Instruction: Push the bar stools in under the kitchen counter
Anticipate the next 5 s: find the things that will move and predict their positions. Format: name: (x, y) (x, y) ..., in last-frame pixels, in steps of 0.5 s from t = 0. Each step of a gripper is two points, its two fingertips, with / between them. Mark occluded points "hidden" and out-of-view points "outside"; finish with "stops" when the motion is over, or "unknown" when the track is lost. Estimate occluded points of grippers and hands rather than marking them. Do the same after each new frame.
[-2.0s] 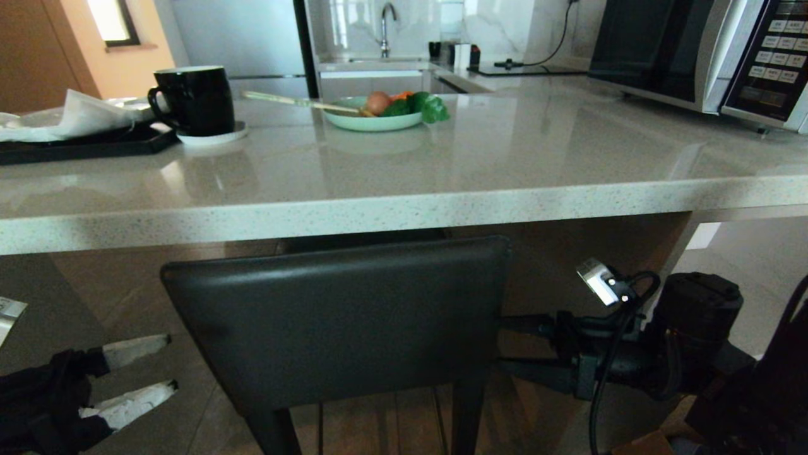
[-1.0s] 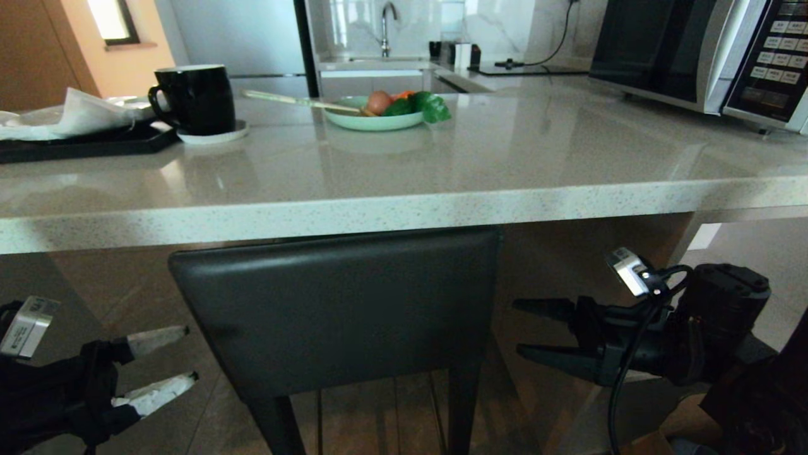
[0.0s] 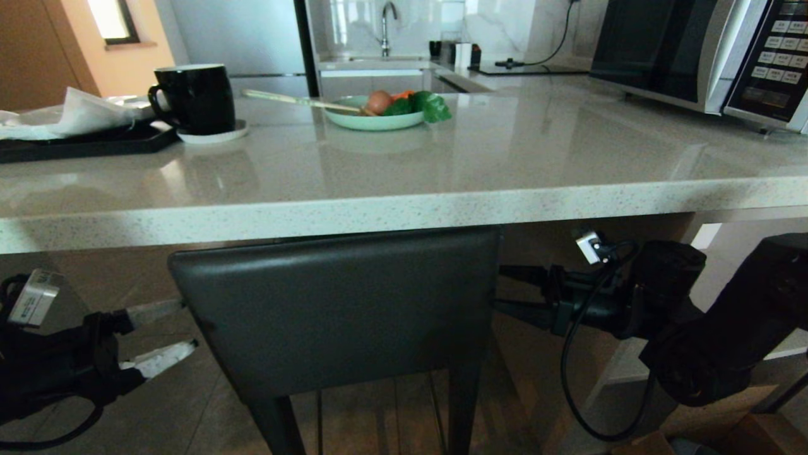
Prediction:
dark leather bar stool: (348, 339) (348, 339) (348, 339) (348, 342) (347, 349) (346, 355) (343, 359) (343, 360) (343, 364) stops
robot's left gripper: (185, 294)/(195, 335) (206, 285)/(215, 327) (239, 292)/(243, 338) (244, 296)/(247, 341) (251, 299)/(253, 349) (251, 303)/(255, 357) (252, 304)/(257, 355) (251, 302)/(258, 354) (251, 305)/(257, 357) stops
robot's right gripper: (493, 295)/(499, 262) (483, 285)/(487, 252) (473, 293)/(474, 257) (477, 312)/(474, 270) (482, 342)/(473, 290) (481, 338)/(474, 288) (477, 347)/(470, 294) (475, 348)/(469, 296) (477, 358)/(471, 303) (475, 364)/(469, 308) (475, 367)/(469, 310)

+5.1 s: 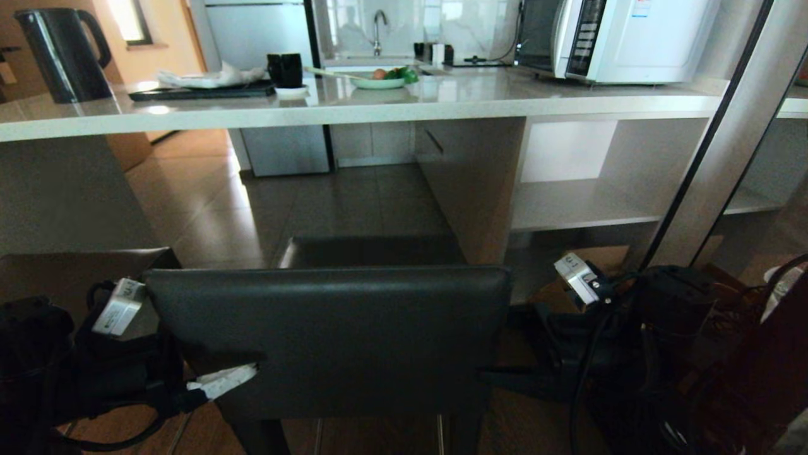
dark leather bar stool: (346, 370) (352, 365) (371, 358) (383, 352) stops
robot's left gripper: (250, 307)/(257, 360) (259, 297)/(273, 344) (284, 295)/(301, 341) (306, 301)/(326, 351) (280, 292)/(302, 338) (238, 302)/(265, 345) (204, 310)/(233, 349) (143, 263)/(196, 271) (101, 284)/(182, 277) (90, 283)/(176, 274) outside/(102, 263)
robot's right gripper: (474, 367)/(468, 310) (462, 329)/(469, 286) (468, 308)/(478, 273) (479, 297)/(491, 267) (490, 304)/(500, 273) (525, 298)/(532, 269) (569, 292)/(574, 265) (556, 245)/(590, 230) (584, 240)/(646, 241) (602, 222)/(670, 224) (705, 196)/(792, 200)

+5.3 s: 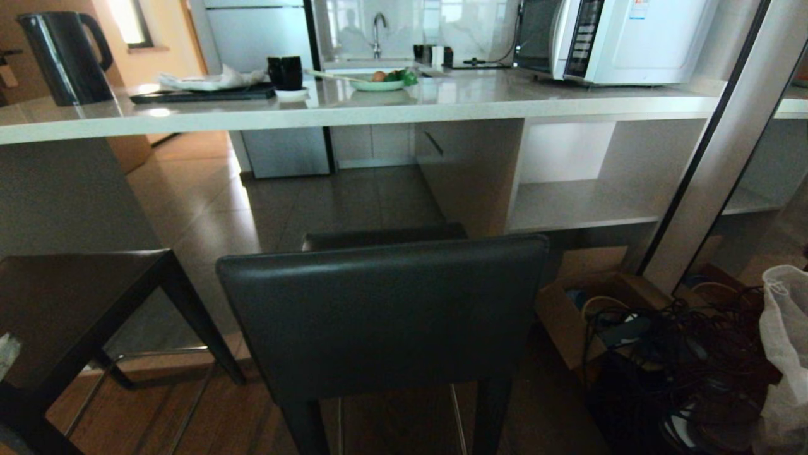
robot's left gripper: outside/(22, 324) outside outside outside outside outside outside outside outside outside outside
robot's right gripper: (798, 236)/outside outside outside outside outside outside outside outside stops

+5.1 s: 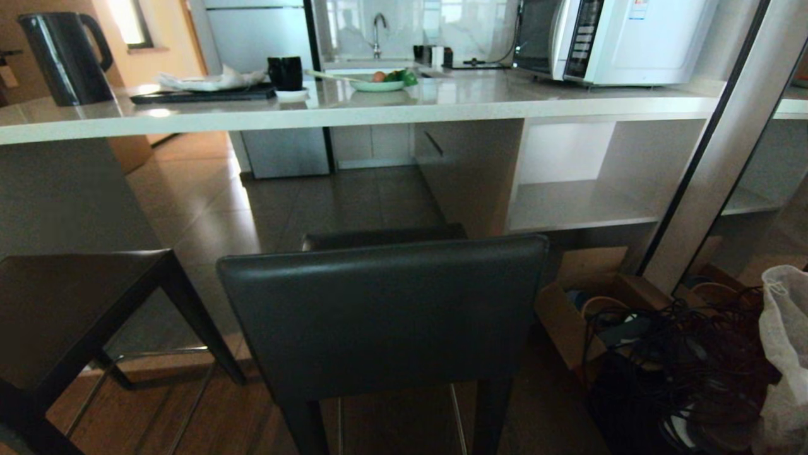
dark leather bar stool: (388, 350) (388, 350) (388, 341) (392, 341) (445, 340) (511, 338) (561, 337) (570, 330) (573, 322) (576, 318) (613, 320)

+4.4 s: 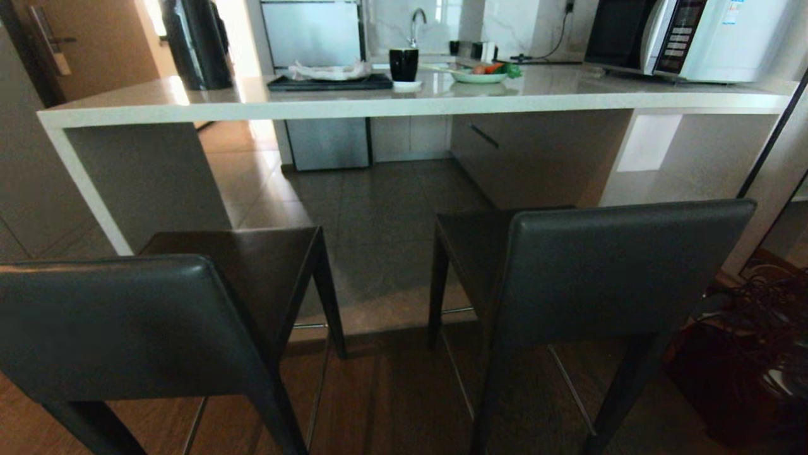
dark leather bar stool: (574, 316) (604, 320) (645, 321) (682, 321) (702, 318) stops

